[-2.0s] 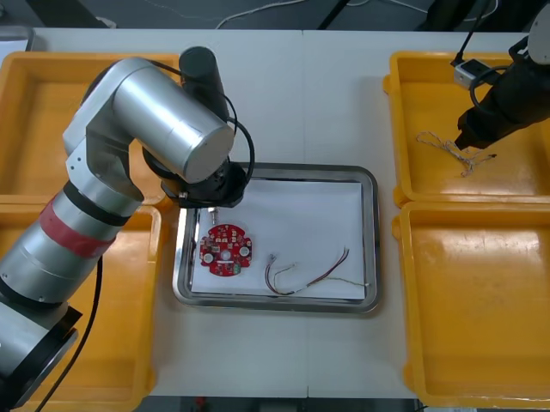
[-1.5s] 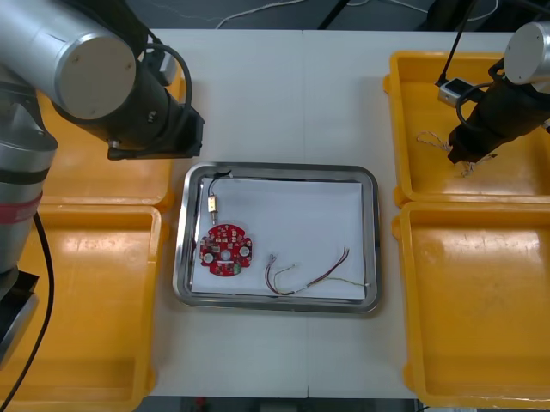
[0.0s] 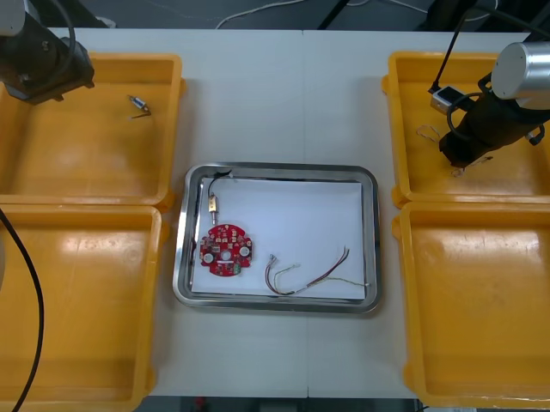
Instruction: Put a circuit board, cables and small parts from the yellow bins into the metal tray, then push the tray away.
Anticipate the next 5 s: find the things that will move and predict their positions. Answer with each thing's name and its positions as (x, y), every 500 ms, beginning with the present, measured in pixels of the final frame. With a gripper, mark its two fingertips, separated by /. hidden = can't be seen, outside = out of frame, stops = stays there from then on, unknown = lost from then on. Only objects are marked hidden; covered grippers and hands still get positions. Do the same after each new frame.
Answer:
thin twisted wire cable: (455, 149) (452, 140) (457, 120) (461, 99) (429, 114) (372, 151) (316, 189) (303, 212) stops
small blue solenoid: (139, 106) (139, 106) (139, 106) (139, 106) (138, 106) (136, 108) (134, 109) (127, 102) (110, 97) (106, 112) (135, 146)
robot's left gripper: (90, 84)/(64, 96) (106, 78)/(89, 98) (134, 87)/(117, 105) (147, 94)/(130, 110) (142, 100)/(126, 115) (138, 106)/(133, 111) (139, 110)/(133, 115) (134, 100)/(127, 104) (120, 92)/(111, 96) (123, 108)/(113, 111) (149, 141)/(140, 143)
robot's right gripper: (450, 157)/(450, 157) (451, 146)/(451, 146) (470, 133)/(470, 132) (476, 101)/(477, 100) (452, 99)/(452, 98) (376, 142)/(376, 141) (321, 194)/(321, 193) (313, 214)/(313, 213) (316, 227)/(314, 206) (329, 224)/(326, 197) (356, 180)/(361, 152)

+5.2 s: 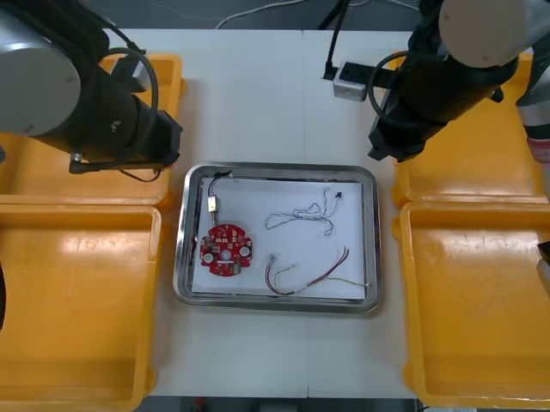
small blue solenoid: (153, 162) hidden hidden hidden hidden hidden (243, 198) stops
robot's left gripper: (169, 162)/(159, 162) (220, 194)/(211, 196) (251, 199)/(242, 201) (244, 193)/(235, 195) (244, 194)/(235, 196) (253, 195)/(227, 199) (254, 191)/(224, 195) (216, 149)/(184, 152) (130, 139)/(98, 146) (64, 181)/(30, 187) (43, 182)/(9, 183)
robot's right gripper: (372, 157)/(383, 131) (423, 145)/(443, 129) (453, 132)/(481, 126) (491, 157)/(522, 154) (514, 180)/(548, 184) (524, 203)/outside (518, 209)/outside (464, 226)/(496, 223) (402, 240)/(429, 228) (330, 285)/(352, 260) (302, 300)/(318, 271)

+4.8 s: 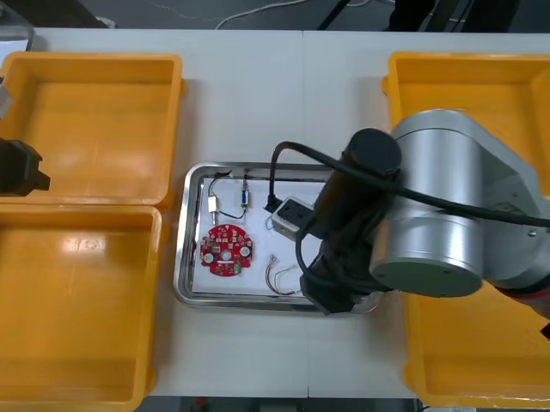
thin twisted wire cable: (304, 215) (304, 215) (304, 215) (309, 214) (316, 211) (309, 183) (307, 157) (301, 135) (294, 113) (302, 94) (301, 75)
small blue solenoid: (243, 198) (243, 198) (243, 198) (249, 194) (257, 187) (251, 162) (250, 138) (245, 118) (237, 100) (248, 80) (249, 62)
metal tray: (277, 237) (277, 237) (277, 237) (281, 235) (285, 230) (281, 200) (280, 173) (276, 151) (272, 128) (278, 107) (279, 87)
red circuit board: (226, 250) (226, 250) (226, 250) (229, 246) (233, 237) (230, 211) (231, 185) (227, 164) (222, 145) (232, 123) (233, 102)
small brass-coloured solenoid: (212, 203) (212, 203) (212, 203) (216, 198) (221, 190) (217, 167) (216, 144) (212, 125) (205, 107) (217, 86) (217, 68)
red, black and yellow cable: (309, 276) (309, 276) (309, 276) (310, 276) (312, 272) (308, 238) (308, 210) (303, 185) (298, 161) (305, 139) (306, 118)
robot's right gripper: (316, 295)/(335, 268) (273, 309)/(286, 280) (266, 317)/(273, 288) (268, 317)/(272, 295) (268, 303)/(270, 294) (268, 269)/(268, 261) (271, 238)/(271, 231) (267, 213)/(267, 207) (262, 190)/(263, 183) (271, 166)/(271, 160) (276, 138)/(277, 132)

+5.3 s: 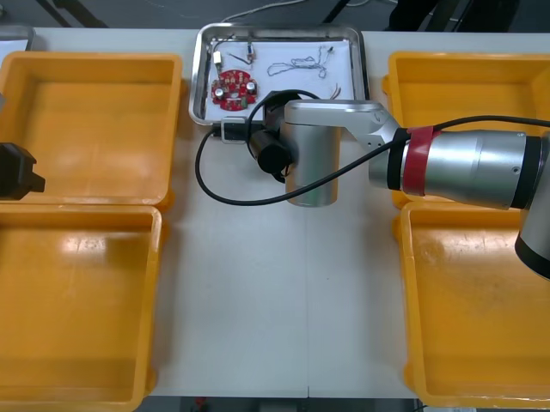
robot's right gripper: (273, 125)/(273, 120) (273, 126)/(273, 115) (275, 132)/(275, 107) (273, 157)/(276, 128) (327, 172)/(344, 146) (397, 176)/(426, 164) (460, 196)/(490, 193) (499, 218)/(532, 219) (511, 240)/(545, 242) (516, 250)/outside (516, 251)/outside

